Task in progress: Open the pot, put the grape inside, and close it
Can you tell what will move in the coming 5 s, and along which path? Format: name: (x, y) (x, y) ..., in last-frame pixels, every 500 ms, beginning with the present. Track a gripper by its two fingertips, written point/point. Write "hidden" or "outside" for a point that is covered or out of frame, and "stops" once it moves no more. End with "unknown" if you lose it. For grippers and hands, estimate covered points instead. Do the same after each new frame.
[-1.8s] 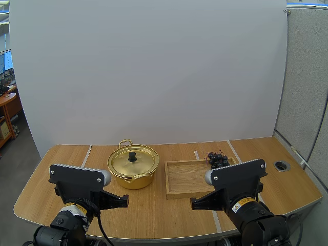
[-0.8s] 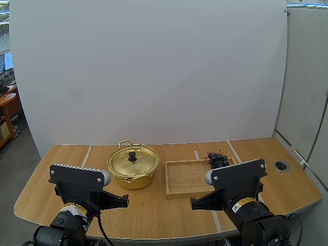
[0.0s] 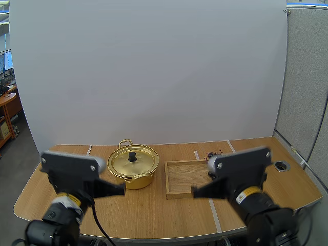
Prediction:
robot's left gripper: (99, 148)/(99, 148) (69, 80)/(69, 80) outside (79, 36)/(79, 36) (104, 69)/(104, 69) (124, 97)/(125, 97) (116, 109)/(141, 116) (120, 118)/(142, 126) (126, 129)/(144, 139) (135, 127)/(152, 137) (135, 139)/(150, 148)
robot's right gripper: (233, 156)/(233, 156) (259, 83)/(259, 83) (284, 37)/(284, 37) (267, 65)/(267, 65) (250, 102)/(250, 102) (244, 114)/(244, 114) (227, 112)/(261, 112) stops

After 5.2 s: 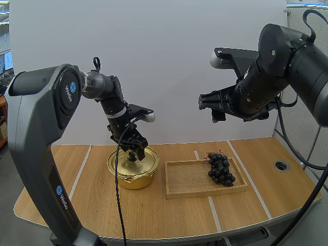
gold pot lid with black knob: (133, 160) (133, 160) (132, 155) (132, 148) (130, 127) (124, 56) (111, 5) (104, 2) (101, 0) stops
robot's left gripper: (134, 141)/(149, 150) (133, 144)/(148, 153) (134, 144)/(147, 153) (138, 147)/(143, 151) (135, 106)/(142, 110) (123, 13)/(132, 19) outside outside stops
robot's right gripper: (227, 112)/(261, 112) (227, 112)/(261, 112) (227, 112)/(261, 112) (227, 112)/(261, 112) (227, 112)/(261, 112) (227, 112)/(261, 112) (231, 112)/(266, 112) (226, 121)/(256, 121) (231, 138)/(257, 141) (228, 151)/(252, 154) (226, 159)/(249, 161)

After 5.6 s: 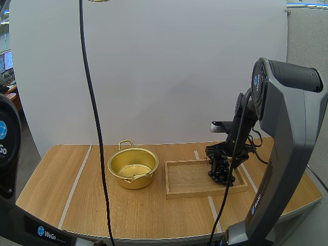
bunch of dark grapes: (220, 169) (220, 169) (220, 170) (220, 170) (221, 169) (233, 148) (216, 126) (186, 109) (159, 131) (145, 147) (140, 154)
robot's right gripper: (225, 164)/(247, 165) (220, 170)/(242, 171) (220, 171)/(241, 173) (220, 170)/(241, 172) (227, 166)/(237, 166) (238, 135)/(242, 135) (241, 107)/(244, 107) (189, 84)/(191, 84) (157, 109)/(159, 109) (141, 127)/(142, 126) (132, 131)/(134, 131)

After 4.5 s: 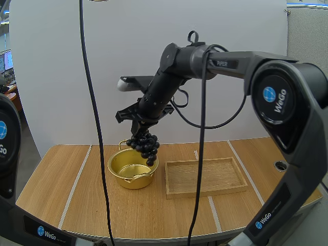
bunch of dark grapes: (145, 147) (140, 154) (135, 161) (136, 164) (136, 167) (136, 169) (134, 168) (131, 165) (129, 163) (128, 165) (128, 165)
robot's right gripper: (141, 127)/(142, 126) (132, 131)/(134, 131) (135, 141)/(136, 141) (137, 150)/(138, 149) (134, 155)/(134, 154) (132, 155)/(133, 154) (132, 154)/(133, 154) (129, 142)/(130, 141) (137, 138)/(137, 138) (139, 147)/(139, 147) (132, 151)/(147, 145)

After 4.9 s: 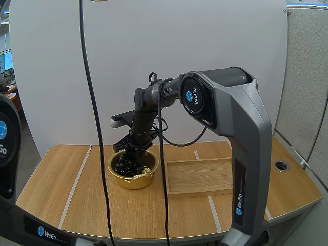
gold pot lid with black knob: (99, 0) (99, 0) (99, 0) (99, 0) (99, 0) (99, 0) (99, 0) (99, 0) (99, 0) (109, 0) (117, 29)
robot's left gripper: outside outside outside outside outside outside outside outside outside outside outside/(127, 2)
robot's right gripper: (136, 148)/(142, 146) (129, 133)/(148, 126) (135, 111)/(156, 103) (153, 99)/(178, 91) (182, 108)/(197, 102) (205, 144)/(205, 144) (217, 146)/(217, 146) (213, 161)/(213, 161) (212, 156)/(212, 156) stops

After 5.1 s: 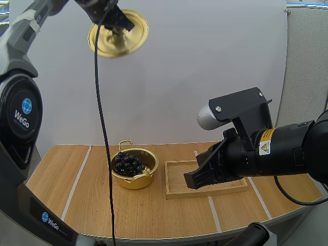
gold pot lid with black knob: (118, 33) (127, 85) (131, 127) (135, 144) (137, 149) (135, 152) (134, 159) stops
robot's left gripper: (121, 5)/(129, 11) (134, 71)/(141, 76) (136, 113)/(142, 118) (142, 130)/(147, 134) (141, 133)/(145, 137) (140, 137)/(144, 141) (139, 146)/(143, 150) (136, 146)/(140, 150) (140, 147)/(144, 151) (138, 145)/(142, 149) (138, 149)/(142, 153)

